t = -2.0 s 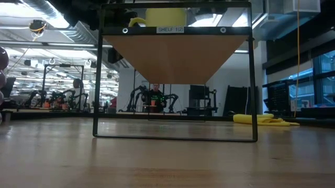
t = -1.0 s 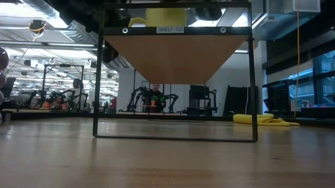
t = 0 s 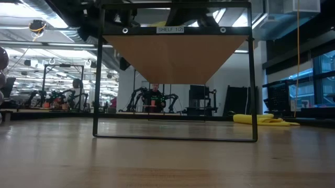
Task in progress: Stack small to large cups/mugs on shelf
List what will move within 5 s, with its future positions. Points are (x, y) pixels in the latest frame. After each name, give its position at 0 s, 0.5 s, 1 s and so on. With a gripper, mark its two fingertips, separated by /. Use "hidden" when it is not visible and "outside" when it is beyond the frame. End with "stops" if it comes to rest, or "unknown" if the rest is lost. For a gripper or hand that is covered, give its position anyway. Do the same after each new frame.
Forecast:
robot's left gripper: (154, 50)/(155, 48) (160, 51)/(160, 49) (159, 52)/(159, 50) (147, 62)/(147, 60) (133, 28)/(133, 26) (131, 17)/(132, 15) (131, 18)/(131, 16) (134, 26)/(134, 24) (137, 34)/(137, 32) stops
robot's right gripper: (163, 30)/(163, 31) (174, 42)/(175, 42) (171, 41)/(172, 42) (162, 34)/(162, 34) (154, 33)/(155, 33) (153, 42)/(153, 43) (139, 9)/(139, 9) (171, 19)/(171, 19) (172, 31)/(172, 31) (172, 31)/(172, 31) (178, 39)/(178, 39)

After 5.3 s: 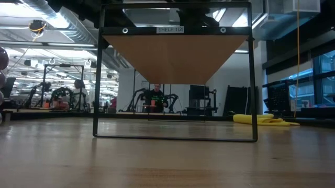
robot's left gripper: (137, 34)/(137, 32) (137, 34)/(137, 32) (137, 34)/(137, 32) (137, 34)/(137, 32) outside outside outside outside outside outside outside
robot's right gripper: (177, 39)/(178, 40) (176, 36)/(177, 37) (177, 35)/(177, 35) (192, 24)/(193, 24) outside outside outside outside outside outside outside

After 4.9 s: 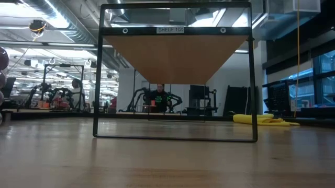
pink ribbed mug: (2, 79) (2, 79) (2, 79) (2, 79) (2, 79) hidden hidden hidden hidden (72, 10) (115, 12)
robot's left gripper: outside outside outside outside outside outside outside outside (22, 56)/(22, 56) (74, 3)/(74, 2) outside

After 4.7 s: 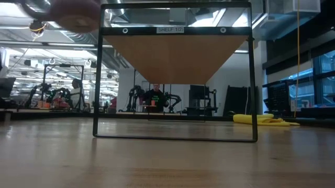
pink ribbed mug: (72, 10) (137, 12) (160, 15) (166, 19) (167, 19) (174, 19) stops
robot's left gripper: (88, 0)/outside (141, 3)/(141, 3) (169, 15)/(169, 14) (170, 24)/(170, 24) (171, 26)/(171, 25) (176, 23)/(176, 22) (177, 13)/(177, 12) outside outside outside outside

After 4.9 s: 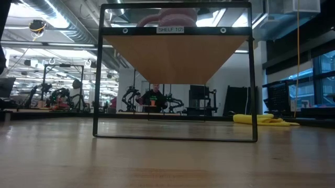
pink ribbed mug: (174, 20) (174, 20) (174, 20) (171, 21) (166, 21) (163, 21) (162, 21) (167, 21) (172, 20) (177, 19) (182, 17)
red cup: hidden hidden hidden hidden (232, 5) (195, 3) (195, 4) (197, 4) (198, 4) hidden hidden
wooden shelf with black metal frame: (175, 65) (175, 65) (175, 65) (168, 66) (158, 66) (153, 66) (152, 66) (160, 65) (171, 65) (179, 64) (187, 64)
robot's left gripper: outside outside outside outside outside (82, 21)/(82, 18) (86, 34)/(86, 30) (86, 46)/(86, 43) (107, 41)/(107, 37) (122, 37)/(122, 32) (114, 15)/(113, 9)

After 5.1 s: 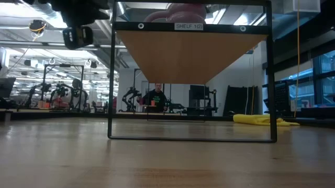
red cup: hidden (200, 5) (193, 8) (188, 9) (183, 8) (181, 8) (180, 8) (185, 9) (193, 11) stops
robot's left gripper: (107, 17)/(107, 12) (83, 34)/(83, 33) (78, 35)/(78, 35) outside outside outside outside outside outside (163, 9)/(163, 9) (162, 11)/(162, 11)

